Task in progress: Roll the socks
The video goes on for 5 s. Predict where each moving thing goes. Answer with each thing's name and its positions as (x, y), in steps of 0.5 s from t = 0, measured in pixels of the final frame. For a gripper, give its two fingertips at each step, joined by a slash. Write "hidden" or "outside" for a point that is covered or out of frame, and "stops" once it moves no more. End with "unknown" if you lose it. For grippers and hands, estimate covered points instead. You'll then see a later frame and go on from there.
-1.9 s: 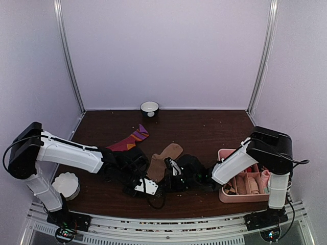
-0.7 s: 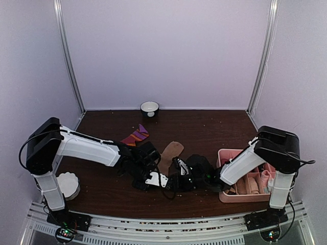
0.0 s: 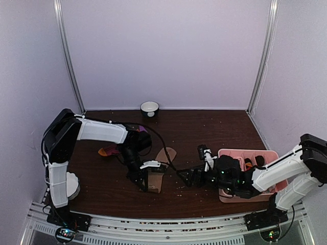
robot's left gripper: (146, 190)/(146, 190) (145, 192)/(145, 193) (145, 193)/(145, 193) (145, 192)/(145, 193) (142, 184)/(141, 188) (136, 152)/(139, 169) (145, 174)/(143, 186) (149, 178)/(147, 186) (150, 183)/(149, 187) (154, 183)/(154, 183) (151, 184)/(151, 184)
robot's right gripper: (177, 173)/(192, 169) (163, 196)/(170, 182) (149, 195)/(151, 188) (150, 196)/(151, 191) (153, 191)/(153, 191) (156, 188)/(156, 187) (156, 185)/(156, 185) (157, 184)/(157, 184) (157, 184)/(157, 184) (164, 179)/(169, 178) (175, 185)/(182, 178)

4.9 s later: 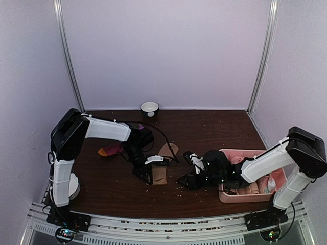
tan sock: (163, 164) (159, 167) (158, 168) (158, 168) (158, 168) (161, 170) (164, 171) (165, 171) (166, 170) (167, 169) (164, 171)
robot's left gripper: (151, 184)/(151, 184) (147, 187)/(147, 187) (145, 188)/(145, 188) (145, 188)/(145, 188) (139, 171)/(139, 174) (131, 151)/(133, 159) (136, 165)/(134, 183) (154, 184)/(151, 193) (158, 186)/(156, 191) (158, 187)/(158, 188) (153, 188)/(152, 189)
robot's right gripper: (177, 182)/(183, 178) (156, 197)/(163, 177) (150, 194)/(153, 183) (152, 188)/(152, 187) (153, 186)/(154, 186) (156, 190)/(157, 189) (161, 189)/(161, 189) (161, 190)/(161, 190) (161, 189)/(161, 189) (164, 186)/(166, 186) (173, 183)/(184, 176)

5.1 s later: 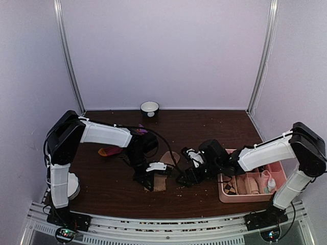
robot's left gripper: (152, 190)/(152, 190) (150, 191)/(150, 191) (149, 190)/(149, 191) (149, 190)/(149, 191) (149, 190)/(149, 191) (148, 188)/(148, 189) (142, 156)/(142, 172) (142, 157)/(142, 173) (153, 175)/(147, 191) (154, 182)/(153, 184) (156, 183)/(155, 184)
robot's right gripper: (176, 181)/(190, 173) (178, 172)/(192, 161) (165, 199)/(168, 185) (155, 197)/(155, 190) (156, 194)/(156, 186) (156, 190)/(156, 190) (159, 188)/(159, 188) (160, 186)/(160, 186) (162, 185)/(162, 185) (162, 185)/(162, 185) (168, 177)/(173, 175)

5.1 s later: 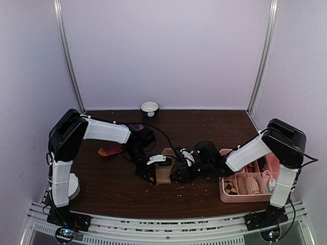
tan sock: (165, 166) (163, 167) (158, 169) (158, 169) (157, 170) (156, 170) (157, 170) (157, 170) (158, 169) stops
robot's left gripper: (155, 183)/(155, 183) (152, 183)/(152, 184) (148, 186)/(148, 187) (148, 186)/(148, 186) (147, 187)/(147, 187) (141, 159)/(142, 173) (127, 148)/(129, 165) (149, 181)/(143, 193) (153, 178)/(148, 188) (153, 180)/(150, 186) (153, 182)/(153, 182)
robot's right gripper: (171, 177)/(176, 173) (173, 176)/(186, 164) (169, 192)/(180, 174) (155, 188)/(158, 178) (155, 187)/(155, 186) (158, 187)/(158, 186) (158, 185)/(159, 185) (160, 185)/(160, 185) (161, 185)/(161, 185) (161, 185)/(161, 185) (164, 182)/(167, 181)

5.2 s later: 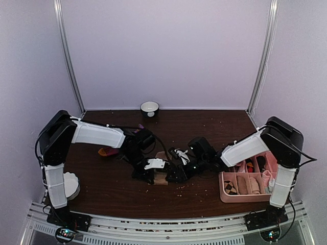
robot's left gripper: (153, 182)/(153, 183) (153, 182)/(153, 183) (151, 182)/(151, 182) (149, 182)/(149, 182) (148, 183)/(149, 183) (148, 182)/(149, 183) (141, 155)/(142, 164) (145, 165)/(141, 183) (151, 172)/(148, 185) (155, 178)/(155, 180) (157, 182)/(157, 184)
robot's right gripper: (167, 179)/(173, 176) (182, 167)/(196, 163) (173, 176)/(185, 163) (164, 192)/(167, 180) (155, 185)/(156, 177) (155, 182)/(155, 181) (158, 182)/(159, 182) (159, 181)/(159, 180) (160, 182)/(160, 182) (160, 182)/(161, 182) (166, 181)/(170, 179)

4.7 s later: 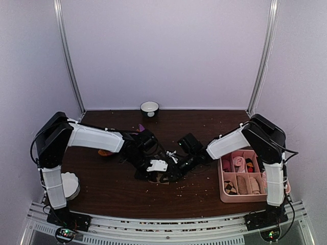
tan sock: (159, 172) (159, 173) (157, 173) (155, 173) (154, 173) (153, 173) (151, 173) (150, 175) stops
robot's left gripper: (156, 179)/(155, 181) (155, 181)/(155, 182) (153, 181)/(153, 181) (152, 181)/(152, 182) (151, 181)/(151, 182) (150, 182)/(150, 183) (141, 168)/(138, 176) (121, 137)/(128, 154) (135, 167)/(132, 185) (146, 176)/(143, 188) (148, 179)/(146, 184)
robot's right gripper: (162, 182)/(164, 182) (174, 179)/(178, 176) (186, 157)/(202, 148) (177, 192)/(183, 176) (155, 184)/(156, 175) (155, 183)/(156, 180) (154, 184)/(154, 182) (152, 188)/(152, 187) (150, 185)/(150, 185) (150, 185)/(151, 185) (153, 184)/(154, 184)

